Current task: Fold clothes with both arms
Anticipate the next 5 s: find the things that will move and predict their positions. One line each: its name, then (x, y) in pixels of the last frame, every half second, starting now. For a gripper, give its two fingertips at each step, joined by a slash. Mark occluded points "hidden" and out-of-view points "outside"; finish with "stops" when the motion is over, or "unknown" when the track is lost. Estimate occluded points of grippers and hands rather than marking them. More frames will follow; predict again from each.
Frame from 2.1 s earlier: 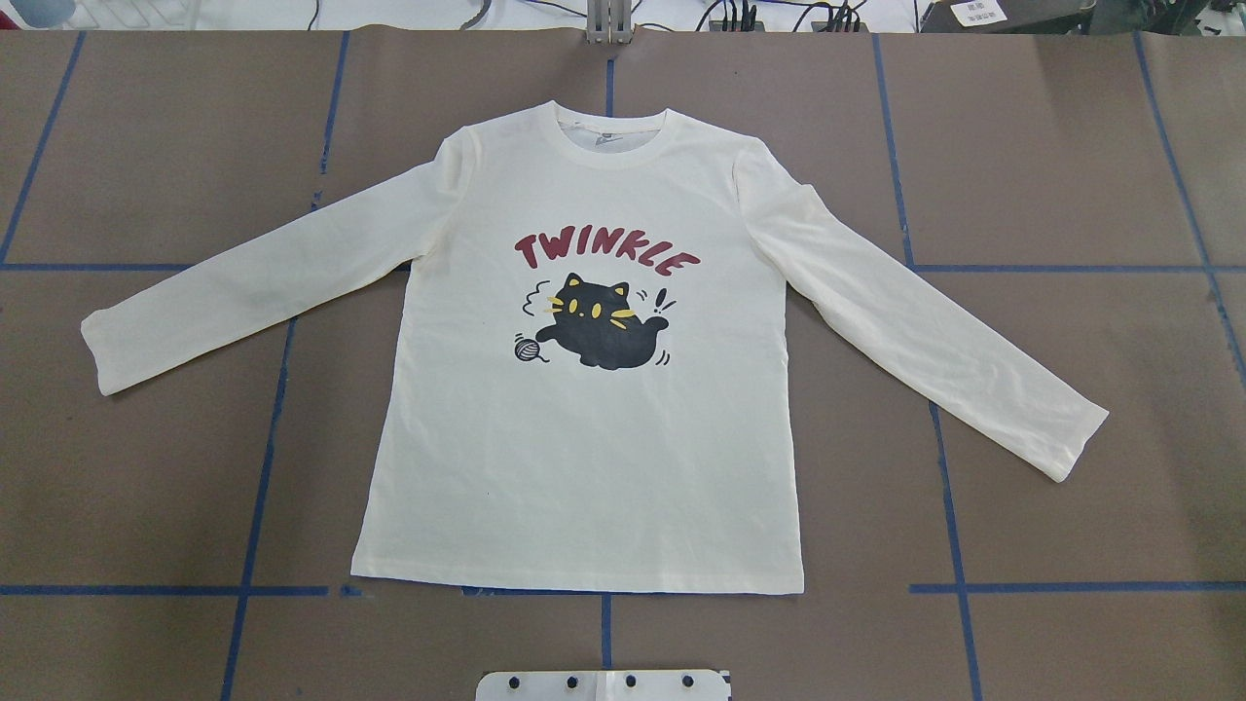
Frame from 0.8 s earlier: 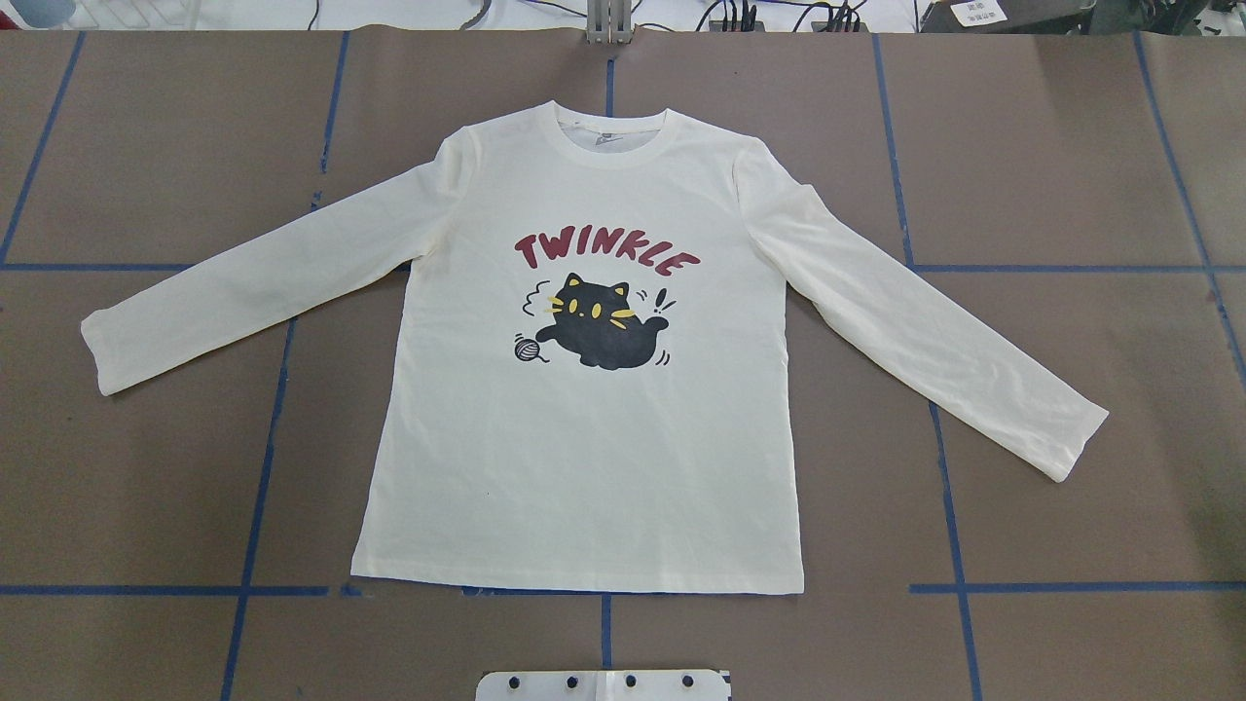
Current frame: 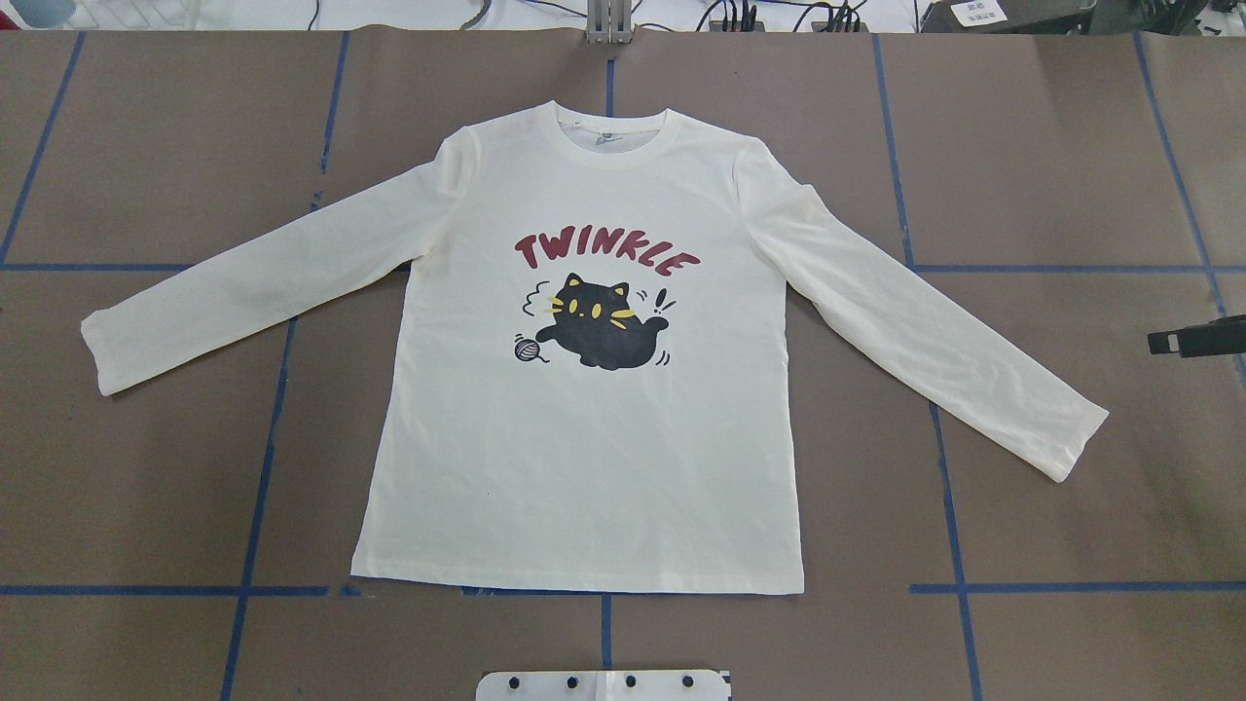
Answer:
white long-sleeve cat shirt: (594, 347) (594, 347) (594, 347) (594, 347) (594, 347) (594, 347) (590, 344) (580, 339) (566, 339) stops
robot's right gripper: (1155, 342)/(1212, 330) (1100, 400)/(1148, 395) (1091, 409)/(1132, 406) (1080, 414)/(1119, 410) (1083, 410)/(1086, 410) (1066, 394)/(1066, 394) (1005, 310)/(1006, 310) (878, 171)/(879, 171) (696, 50)/(698, 50) (546, 146)/(547, 146) (465, 184)/(469, 185)

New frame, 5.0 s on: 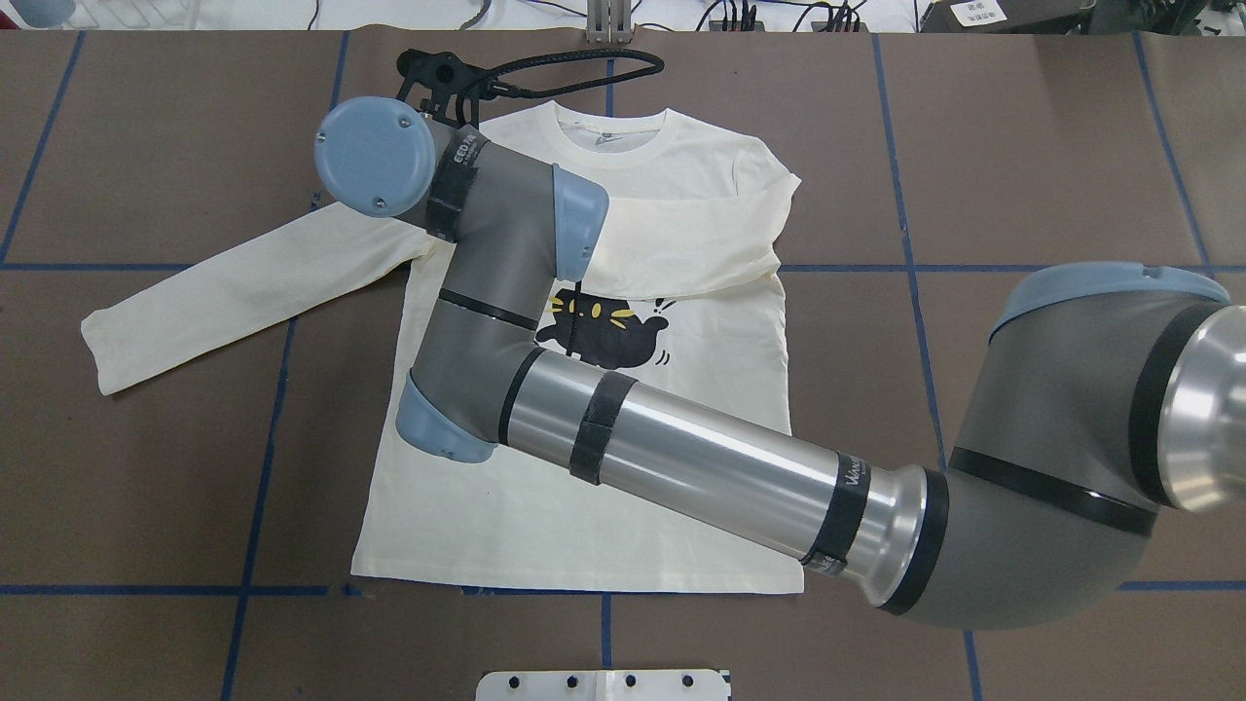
robot's left gripper: outside outside outside (13, 206)/(68, 246) (32, 311)/(92, 346) (52, 374)/(110, 412) (94, 385)/(134, 413) (99, 386)/(135, 412) (112, 391)/(125, 401) (101, 355)/(102, 355) (97, 313)/(102, 317)
robot's right gripper: (463, 184)/(466, 185) (408, 157)/(467, 174) (489, 87)/(571, 97) (754, 76)/(834, 67) (1045, 140)/(1117, 120) (1172, 194)/(1244, 174) stops

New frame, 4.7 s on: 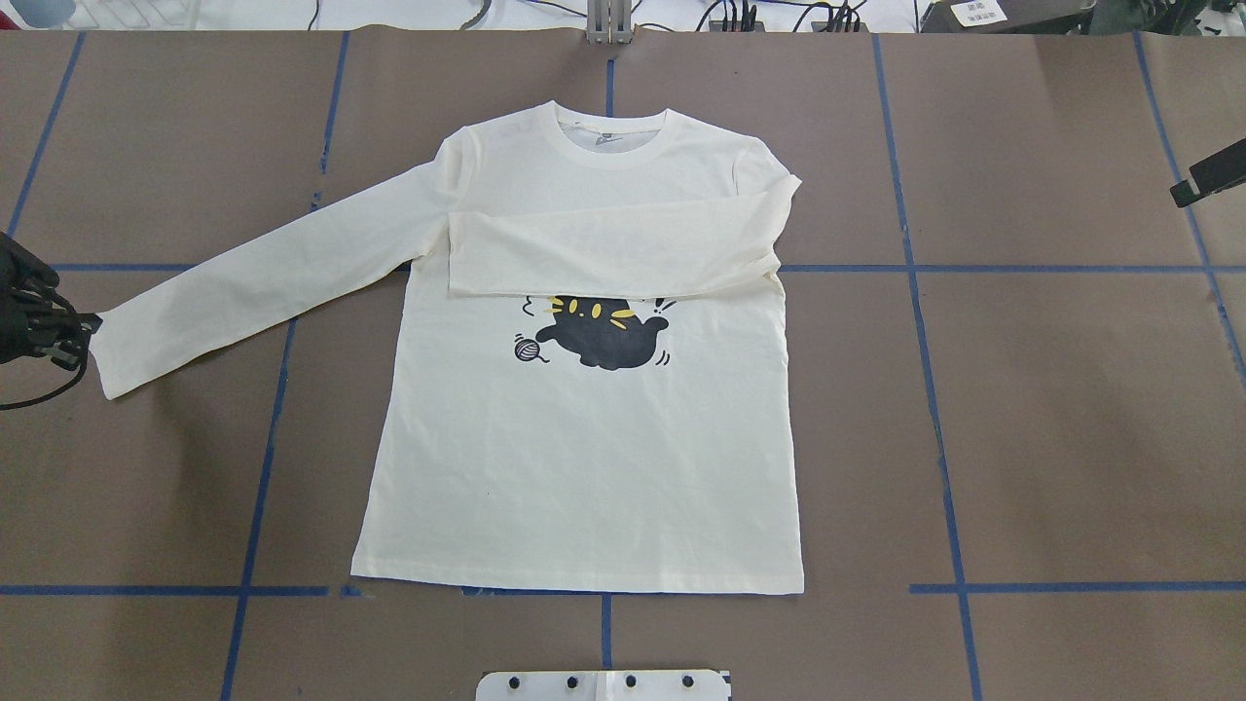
robot's left gripper: (97, 326)/(97, 326) (77, 302)/(115, 329) (62, 306)/(116, 345) (77, 324)/(128, 363) (86, 341)/(135, 382) (91, 348)/(138, 389) (94, 355)/(137, 393) (112, 363)/(132, 382) (120, 367)/(122, 369) (142, 274)/(143, 275) (265, 136)/(266, 137)
robot's right gripper: (1179, 197)/outside (1182, 200)/outside (1184, 203)/outside (1184, 203)/outside (1186, 205)/outside (1187, 206)/outside (1189, 208)/outside (1189, 208)/outside (1189, 208)/outside (1195, 216)/outside outside

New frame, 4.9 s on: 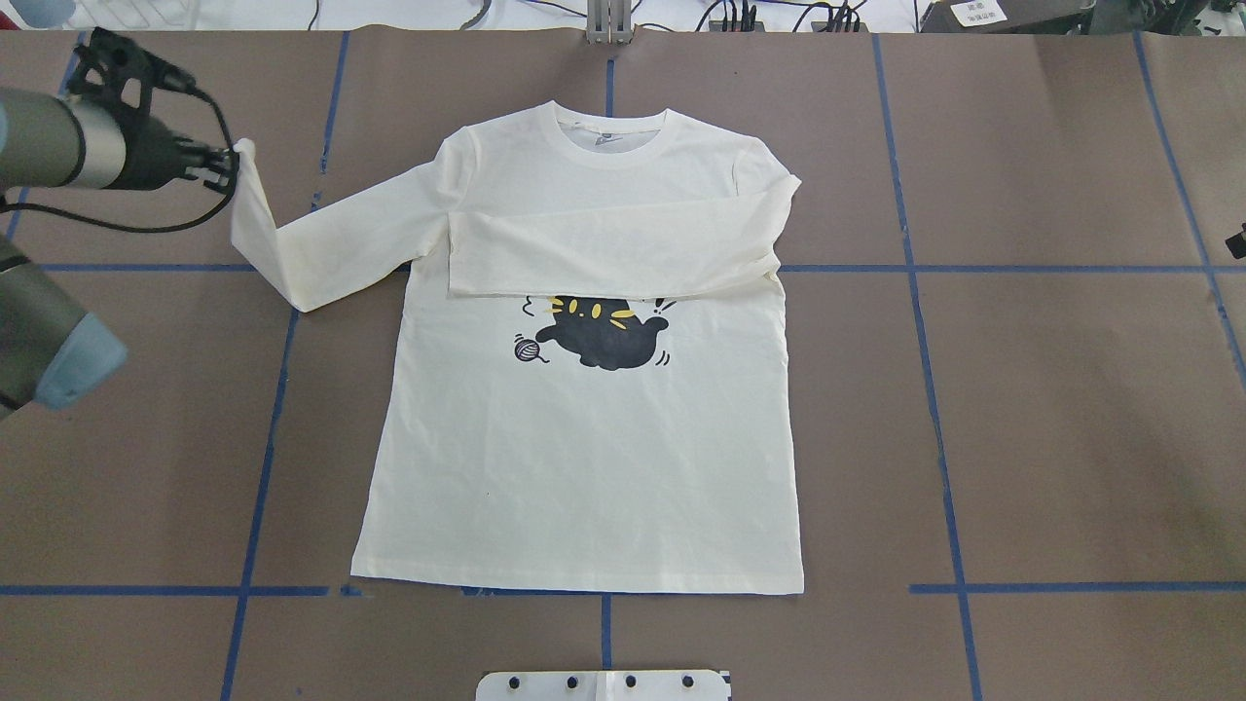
robot's left gripper: (229, 167)/(231, 168) (417, 77)/(419, 77) (627, 142)/(630, 142) (701, 203)/(706, 203) (724, 219)/(790, 223) (593, 186)/(668, 205) (376, 105)/(443, 149) (192, 54)/(254, 110) (176, 56)/(238, 111) stops
robot's right gripper: (1233, 246)/outside outside outside outside outside (1191, 192)/outside (941, 171)/(1011, 136) (747, 222)/(818, 187) (682, 258)/(742, 219) (687, 270)/(736, 227) (689, 283)/(736, 240)

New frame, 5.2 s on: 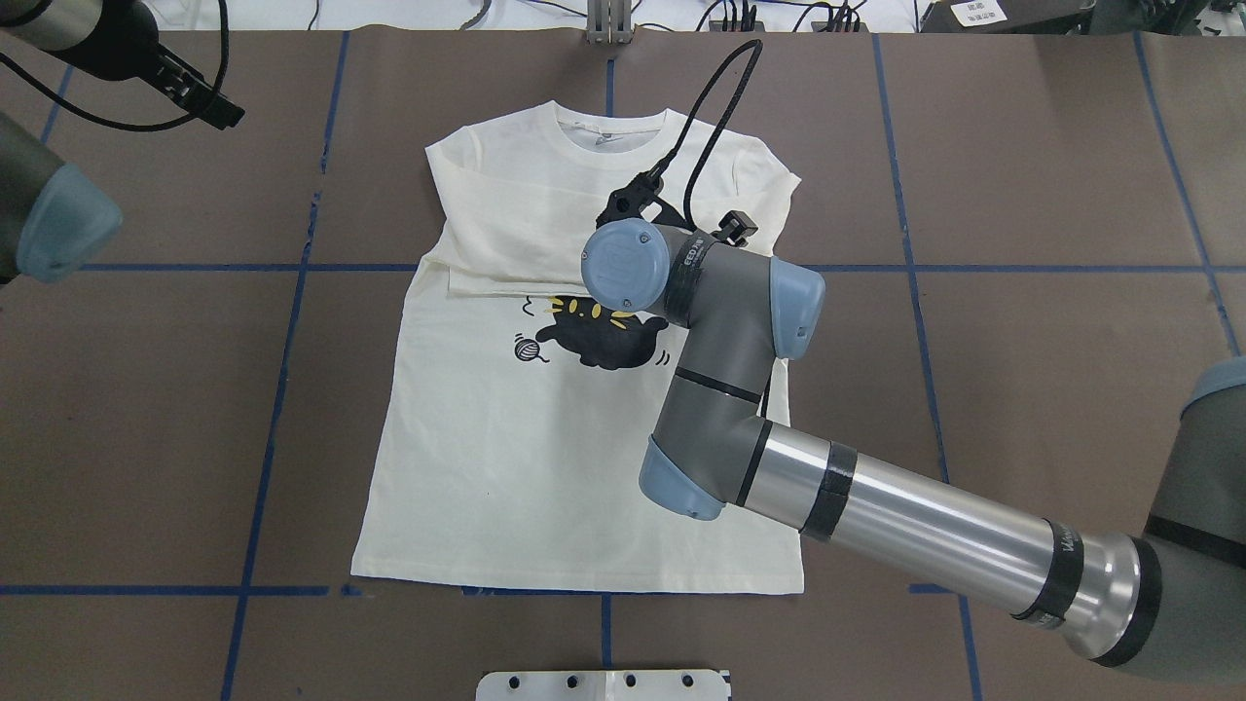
robot's left gripper: (172, 64)/(235, 117) (174, 61)/(239, 113) (166, 68)/(233, 119) (175, 87)/(248, 129) (242, 224)/(317, 242) (292, 390)/(365, 391) (337, 524)/(404, 509) (354, 558)/(403, 544) (349, 560)/(397, 547) (360, 559)/(390, 551) (376, 559)/(379, 558)
robot's right gripper: (694, 285)/(739, 241) (732, 261)/(776, 215) (811, 212)/(858, 160) (779, 221)/(846, 185) (791, 293)/(869, 291) (768, 430)/(848, 456) (752, 491)/(819, 524) stops

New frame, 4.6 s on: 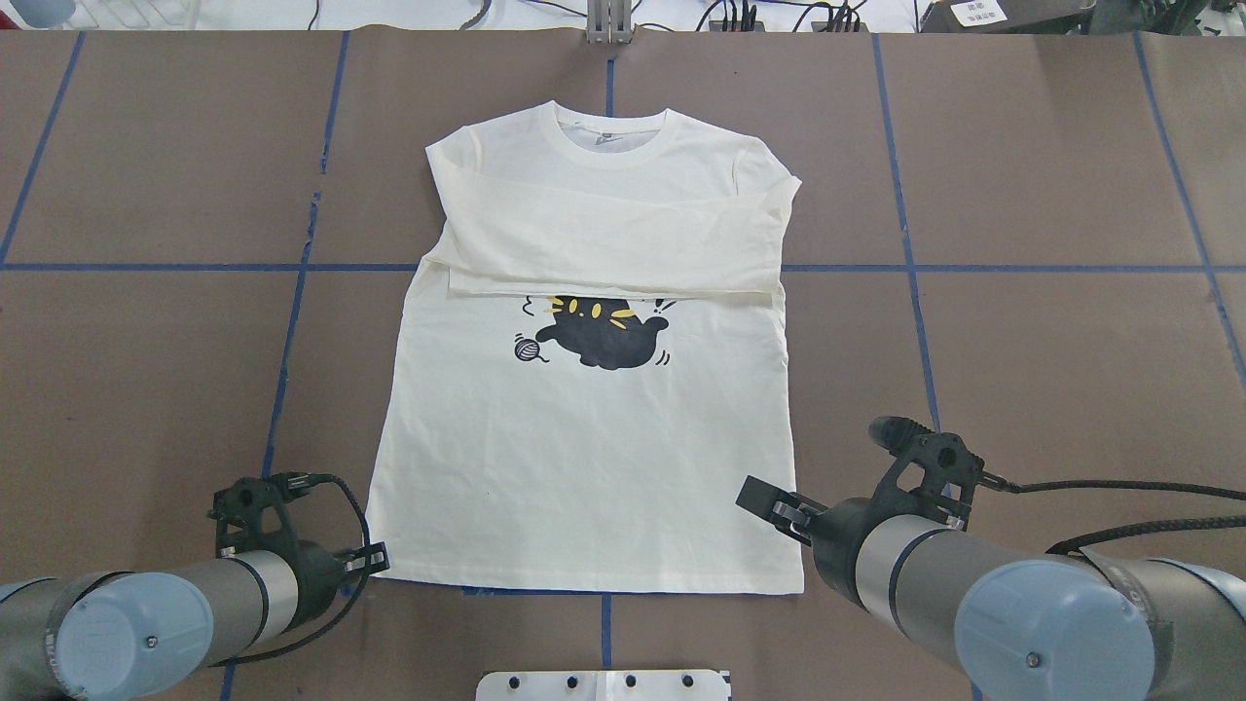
white long-sleeve cat shirt: (596, 354) (596, 354) (597, 354) (598, 354) (598, 354) (598, 356) (598, 361) (595, 441) (594, 491) (589, 411) (586, 368)
robot's left gripper: (367, 558)/(383, 553) (376, 559)/(380, 558) (386, 557)/(389, 556) (390, 558)/(393, 557) (389, 558)/(392, 557) (389, 558)/(392, 557) (393, 561)/(396, 560) (360, 604)/(364, 603) (315, 599)/(319, 599) (360, 384)/(365, 383) (351, 279)/(355, 279)
robot's right gripper: (751, 493)/(820, 527) (750, 495)/(819, 528) (747, 519)/(798, 547) (770, 543)/(815, 567) (781, 563)/(823, 583) (786, 567)/(802, 575) (795, 565)/(796, 566) (856, 602)/(858, 603) (891, 595)/(893, 596) (824, 388)/(826, 389) (806, 278)/(808, 279)

